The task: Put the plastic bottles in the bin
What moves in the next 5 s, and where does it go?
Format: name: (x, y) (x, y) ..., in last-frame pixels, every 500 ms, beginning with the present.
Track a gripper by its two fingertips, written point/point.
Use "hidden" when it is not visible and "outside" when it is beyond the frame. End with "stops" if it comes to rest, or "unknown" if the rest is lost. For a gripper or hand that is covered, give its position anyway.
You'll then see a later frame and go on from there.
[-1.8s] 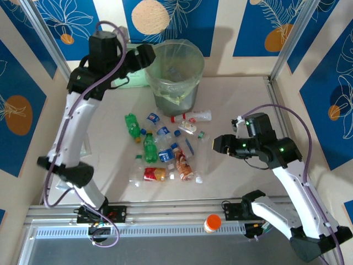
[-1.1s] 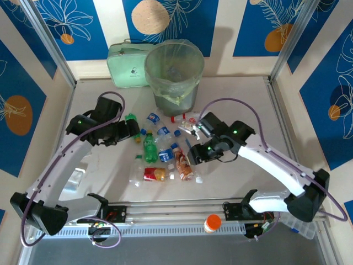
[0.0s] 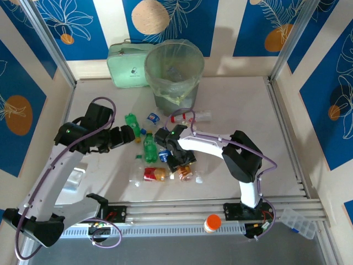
brown-label bottle: (183, 165) (184, 163) (184, 162) (184, 144) (181, 101) (178, 59) (171, 61) (170, 65) hidden hidden hidden
robot's left gripper: (113, 144)/(131, 137) (113, 135)/(131, 129) (110, 140)/(128, 134) (112, 140)/(130, 134) (118, 130)/(135, 124) (119, 128)/(135, 122) (120, 125)/(136, 118) (120, 123)/(137, 117) (119, 125)/(136, 119) (117, 129)/(135, 123) (114, 133)/(132, 127)
robot's right gripper: (178, 169)/(190, 163) (184, 168)/(195, 163) (182, 167)/(191, 163) (180, 159)/(190, 155) (172, 123)/(182, 119) (179, 57)/(188, 58) (169, 63)/(177, 65) (165, 73)/(174, 73) (163, 76)/(175, 75) (165, 66)/(179, 66) (175, 77)/(190, 76)

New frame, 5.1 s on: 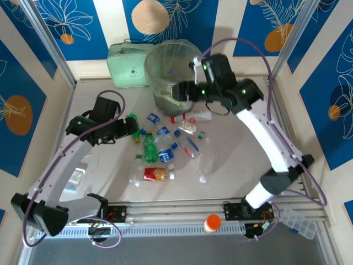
green bottle with yellow cap: (133, 127) (133, 127) (133, 127) (133, 127) (130, 129) (128, 128) (128, 121) (137, 97) (151, 57) (168, 57) (176, 63)
robot's left gripper: (114, 133)/(132, 127) (114, 130)/(130, 122) (121, 124)/(136, 116) (124, 127)/(137, 121) (125, 130)/(135, 126) (124, 129)/(133, 125) (123, 121)/(132, 116) (132, 97)/(141, 93) (146, 55)/(155, 51) (166, 56)/(174, 52) (172, 61)/(180, 57)
robot's right gripper: (176, 91)/(190, 90) (197, 131)/(211, 132) (202, 135)/(216, 136) (206, 133)/(220, 135) (207, 133)/(220, 135) (206, 132)/(218, 134) (205, 131)/(218, 133) (206, 132)/(219, 133) (208, 134)/(221, 135) (211, 138)/(224, 140) (212, 141)/(225, 143)

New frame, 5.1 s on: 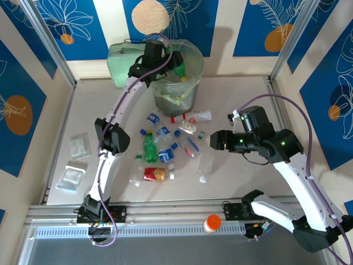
green bottle with yellow cap: (178, 64) (180, 68) (183, 73) (185, 77) stops
green bottle with yellow cap: (150, 147) (150, 147) (150, 147) (150, 147) (150, 147) (150, 147) (150, 147) (150, 147) (149, 147) (148, 146) (147, 136)
blue-label bottle with blue cap: (164, 134) (164, 134) (164, 134) (164, 134) (164, 134) (164, 134) (164, 134) (165, 134) (168, 133) (170, 132) (172, 131)
clear bottle with green neck band: (137, 169) (137, 169) (137, 169) (137, 169) (137, 169) (137, 169) (137, 169) (135, 168) (129, 166) (123, 163) (120, 163)
robot's left gripper: (173, 62)/(181, 58) (175, 71)/(188, 64) (173, 61)/(187, 55) (160, 58)/(175, 54) (145, 112)/(158, 110) (144, 127)/(155, 125) (145, 131)/(157, 127) (138, 139)/(149, 135) (139, 150)/(153, 146) (143, 152)/(155, 148) (144, 148)/(154, 145)
robot's right gripper: (212, 141)/(225, 143) (213, 142)/(225, 144) (213, 139)/(226, 140) (210, 137)/(223, 138) (200, 142)/(212, 141) (200, 140)/(212, 140) (206, 140)/(218, 140) (211, 145)/(223, 145) (214, 148)/(226, 146) (215, 150)/(227, 146) (215, 151)/(227, 146)

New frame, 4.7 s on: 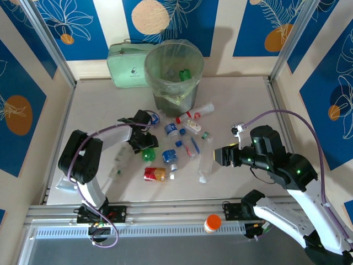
green bottle with yellow cap: (147, 146) (146, 129) (146, 111) (162, 65) (176, 55) (180, 63) (184, 69) (189, 73) stops
robot's left gripper: (144, 151)/(155, 148) (143, 142)/(153, 140) (143, 114)/(154, 111) (162, 64)/(172, 61) (172, 58)/(180, 53) (178, 65)/(185, 60) (179, 69)/(189, 60) (176, 63)/(187, 56) (149, 74)/(162, 68) (126, 118)/(139, 112) (110, 127)/(123, 121)
robot's right gripper: (215, 151)/(227, 146) (215, 151)/(228, 146) (215, 148)/(228, 145) (215, 139)/(228, 137) (215, 137)/(228, 137) (215, 138)/(228, 138) (217, 138)/(230, 138) (216, 134)/(229, 134) (206, 137)/(218, 136) (180, 146)/(194, 143) (163, 149)/(178, 145)

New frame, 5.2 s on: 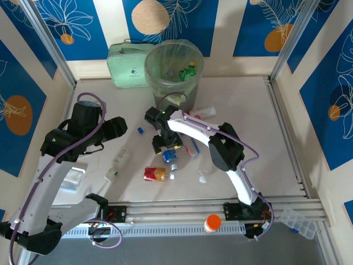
blue-label bottle with white cap: (169, 153) (170, 153) (168, 140) (165, 123) (169, 85) (171, 59) (172, 59) hidden hidden hidden hidden
robot's left gripper: (109, 129)/(123, 124) (108, 131)/(122, 126) (107, 132)/(122, 127) (109, 129)/(123, 125) (117, 122)/(130, 117) (119, 120)/(132, 116) (119, 122)/(132, 118) (120, 121)/(133, 118) (120, 122)/(133, 118) (128, 132)/(142, 126) (148, 141)/(161, 132)
robot's right gripper: (162, 152)/(175, 147) (165, 154)/(176, 149) (166, 154)/(176, 149) (164, 141)/(175, 136) (166, 83)/(176, 85) (168, 52)/(175, 59) (170, 55)/(178, 63) (171, 57)/(180, 66) (183, 46)/(191, 54) (200, 88)/(211, 94) (214, 133)/(226, 138)

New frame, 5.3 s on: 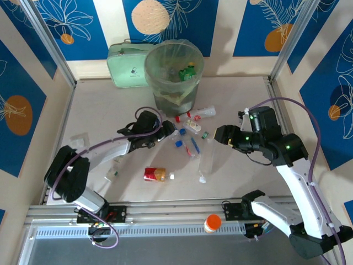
blue-label bottle with blue cap: (172, 131) (172, 131) (170, 131) (169, 131) (164, 135) (153, 128) (160, 87) (169, 62) (176, 61) (178, 70) (176, 76)
robot's left gripper: (158, 139)/(172, 130) (163, 136)/(176, 126) (165, 135)/(176, 128) (164, 134)/(173, 129) (160, 136)/(168, 132) (151, 127)/(159, 124) (153, 83)/(161, 81) (161, 53)/(169, 50) (173, 61)/(181, 57) (174, 68)/(185, 61) (172, 66)/(184, 59)
robot's right gripper: (217, 135)/(229, 140) (223, 134)/(235, 139) (223, 134)/(235, 139) (222, 134)/(234, 139) (221, 133)/(233, 138) (213, 132)/(225, 135) (213, 127)/(226, 129) (222, 125)/(235, 127) (226, 127)/(239, 130) (227, 131)/(241, 133) (226, 130)/(240, 132)

